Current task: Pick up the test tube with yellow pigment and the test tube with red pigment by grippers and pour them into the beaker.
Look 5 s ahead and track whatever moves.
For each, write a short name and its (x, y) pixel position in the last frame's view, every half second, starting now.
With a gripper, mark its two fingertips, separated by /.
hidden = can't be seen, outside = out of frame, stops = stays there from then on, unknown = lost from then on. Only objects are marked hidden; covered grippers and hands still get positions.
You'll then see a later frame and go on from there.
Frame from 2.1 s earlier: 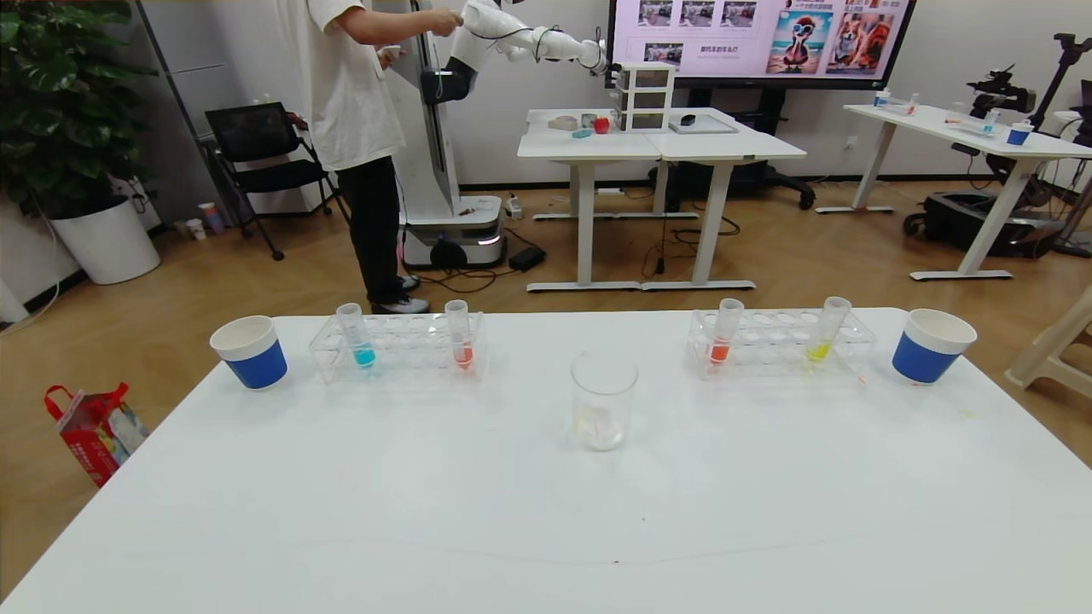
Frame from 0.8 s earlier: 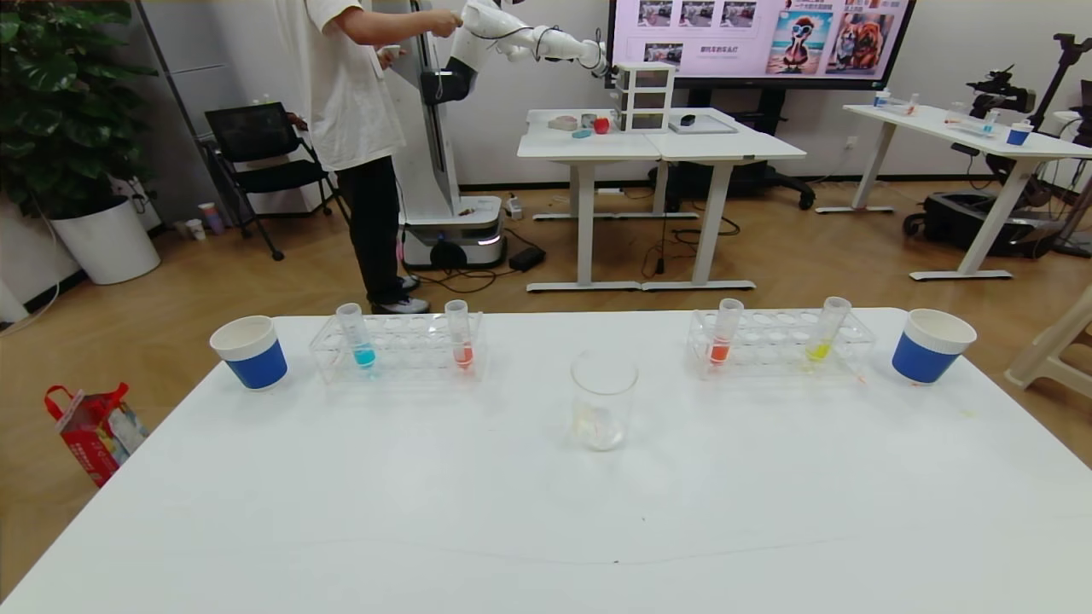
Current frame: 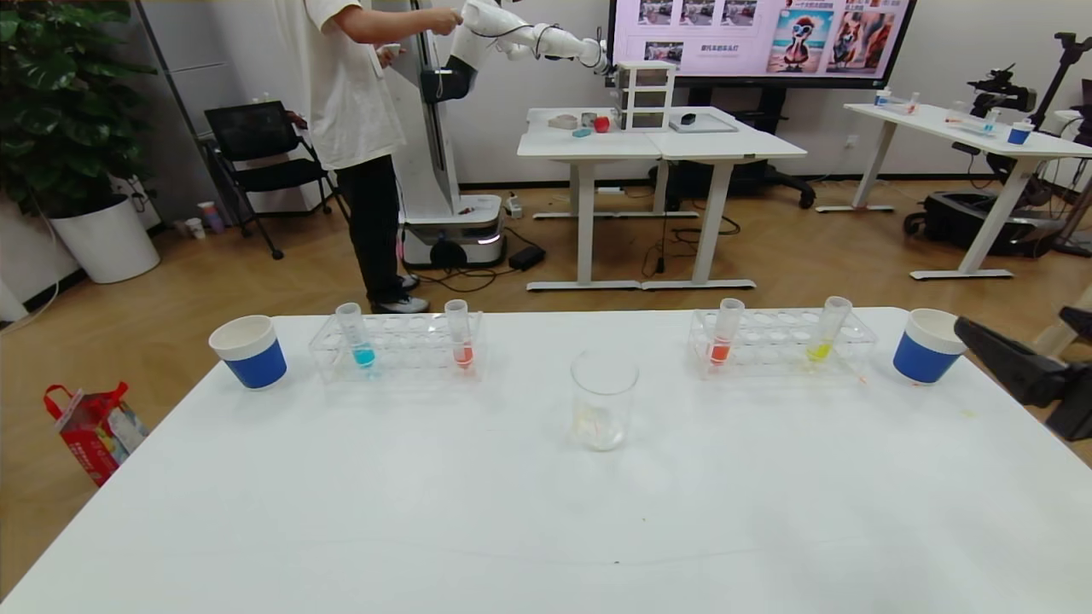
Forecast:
test tube with yellow pigment: (826, 333) (826, 333) (826, 333) (826, 333) (826, 332) (828, 327) (838, 302) (833, 268) (758, 268) (684, 268) (647, 281)
robot's right gripper: (968, 312)/(1067, 308) (887, 317)/(966, 315) (839, 319)/(905, 318) (806, 307)/(866, 304) (807, 299)/(836, 297) (812, 296)/(828, 295) (824, 266)/(840, 265) (831, 225)/(849, 223) (751, 207)/(770, 199) (661, 230)/(679, 216) (617, 270)/(630, 251)

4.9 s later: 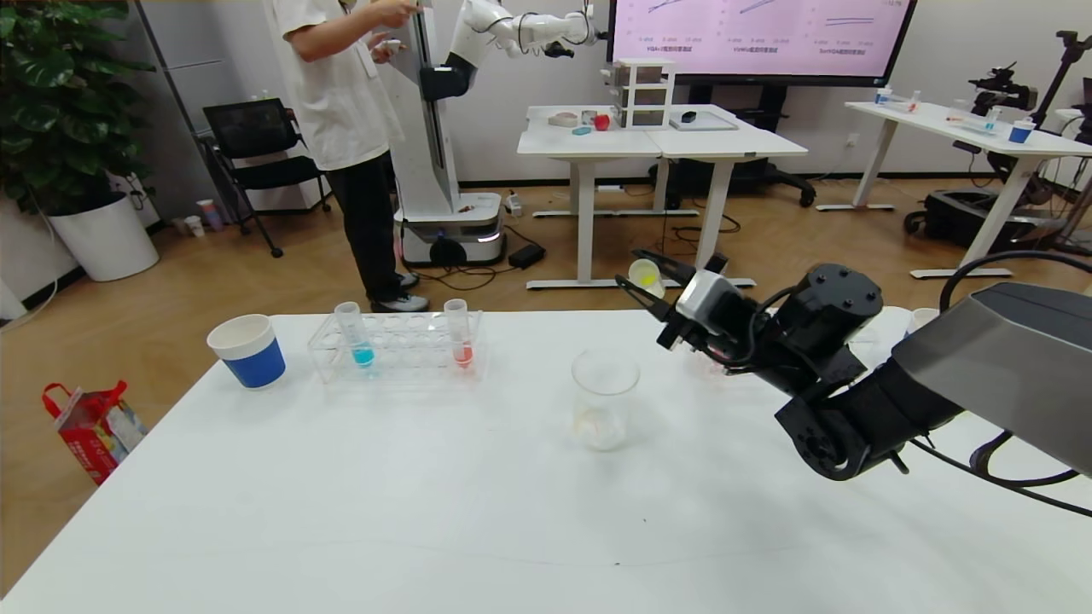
test tube with yellow pigment: (648, 280) (636, 287) (630, 295) (624, 301) (624, 306) (626, 310) (625, 301) (622, 298) (658, 262) (713, 256) (777, 254)
robot's right gripper: (620, 268)/(634, 249) (610, 285)/(619, 264) (602, 293)/(609, 272) (594, 304)/(599, 285) (594, 312)/(598, 294) (598, 319)/(600, 302) (594, 313)/(596, 298) (590, 313)/(592, 299) (623, 254)/(633, 232) (690, 213)/(711, 203) (756, 207)/(777, 205)

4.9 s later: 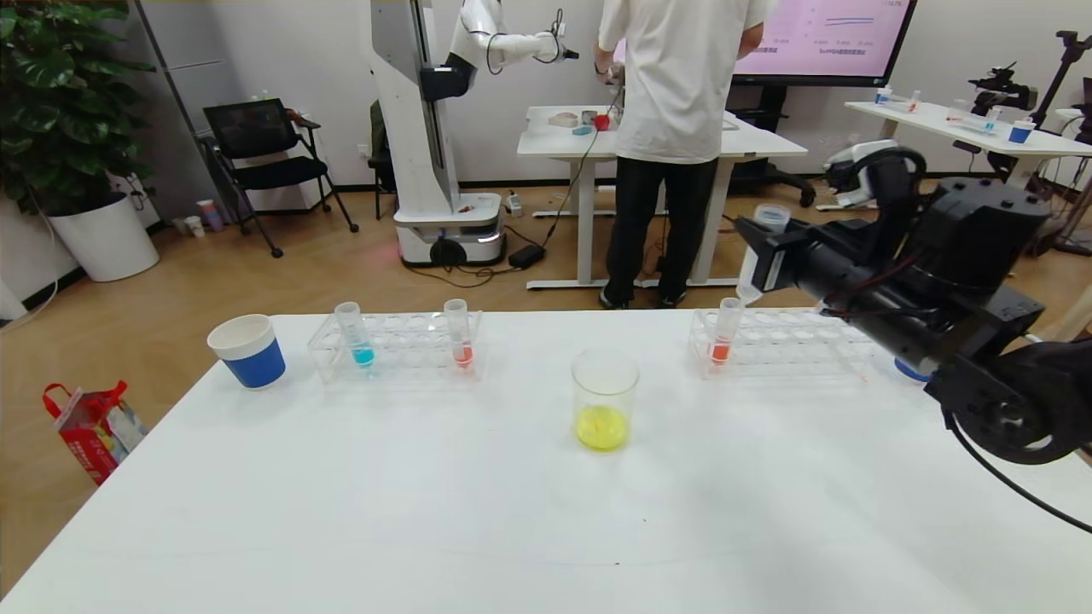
test tube with yellow pigment: (759, 256) (890, 245) (996, 267) (991, 288) (959, 312) (941, 331) (928, 343) stops
robot's right gripper: (744, 212)/(764, 210) (875, 202)/(898, 202) (988, 227)/(1012, 229) (984, 245)/(1007, 248) (950, 270)/(971, 273) (936, 287)/(964, 290) (911, 281)/(986, 289) (857, 253)/(930, 255) (815, 216)/(894, 216) (911, 154)/(1017, 156) outside

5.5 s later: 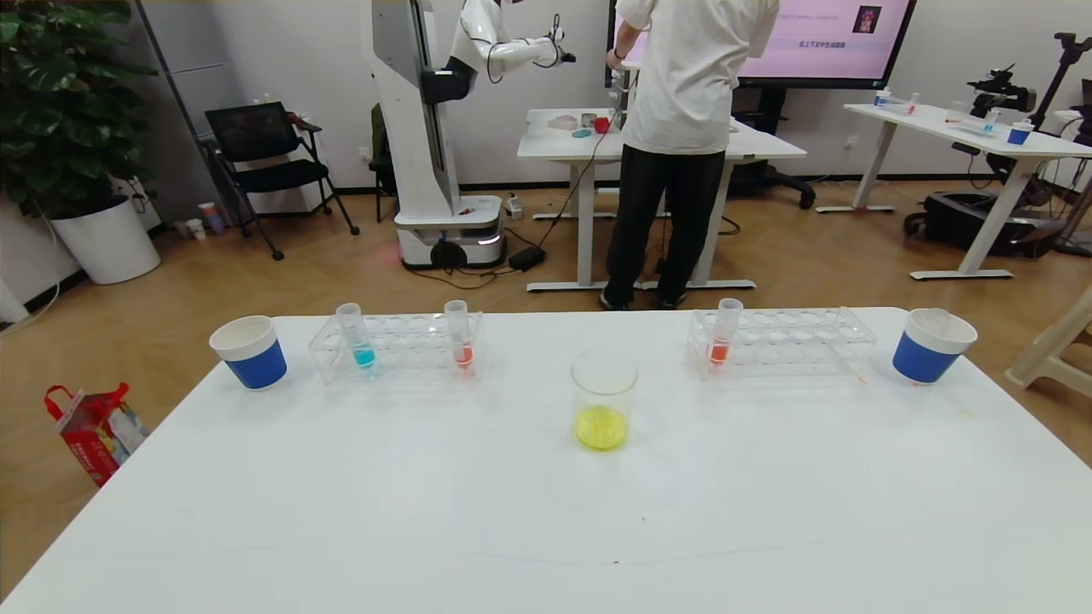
robot's left gripper: outside outside outside outside outside outside outside outside (47, 388)/(174, 399) (213, 310)/(316, 309) (356, 308)/(442, 309)
robot's right gripper: outside outside (717, 320)/outside outside stops

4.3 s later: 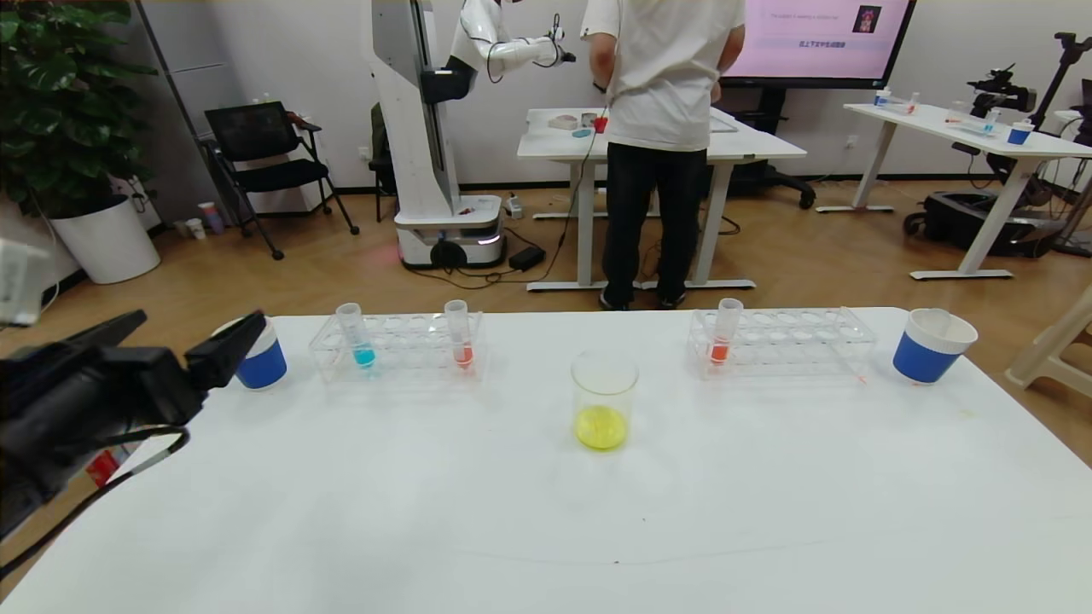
test tube with red pigment: (461, 336) (461, 336) (461, 336) (461, 336) (461, 336) (460, 335) (458, 332) (455, 304) (468, 277) (528, 270) (560, 284)
robot's left gripper: (150, 325)/(262, 325) (321, 303)/(411, 303) (396, 317)/(474, 317) (421, 318)/(492, 318) (423, 315)/(490, 313) (448, 314)/(471, 313) (451, 311)/(469, 310) (450, 277)/(468, 277) (461, 249)/(480, 250) (538, 234)/(555, 244) (582, 261)/(594, 280)

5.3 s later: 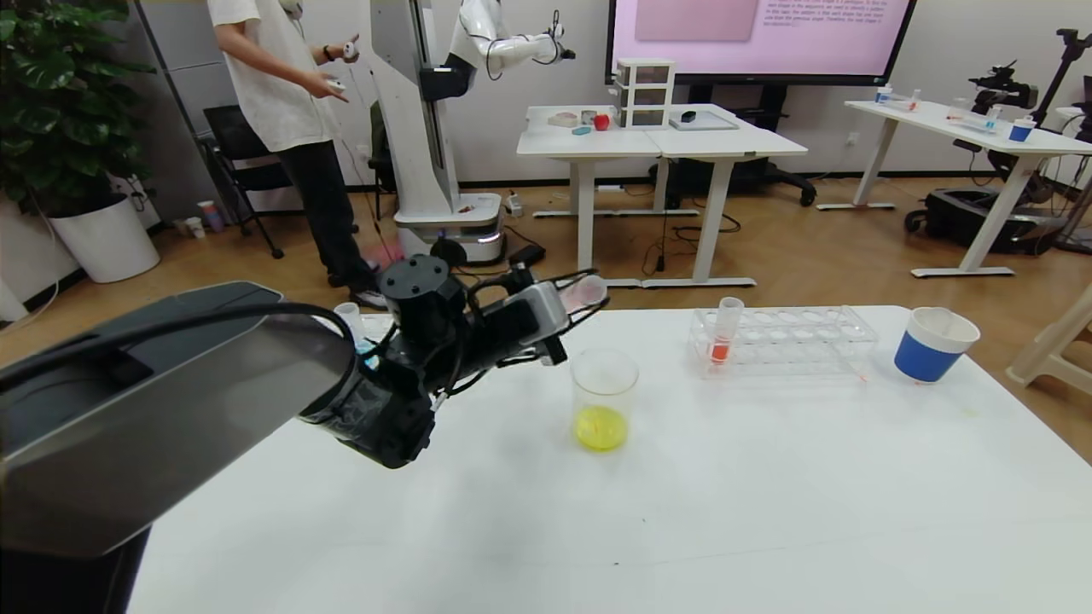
test tube with red pigment: (575, 297) (587, 296) (590, 300) (587, 303) (577, 297) (580, 300) (581, 300) (585, 301) (577, 284) (542, 263) (500, 259)
robot's left gripper: (601, 276)/(611, 297) (619, 283)/(625, 305) (618, 294)/(621, 314) (615, 299)/(617, 319) (609, 296)/(611, 313) (611, 303)/(611, 319) (613, 305)/(611, 319) (618, 309)/(617, 323) (606, 271)/(611, 289) (543, 214)/(557, 230) (472, 211)/(493, 212)

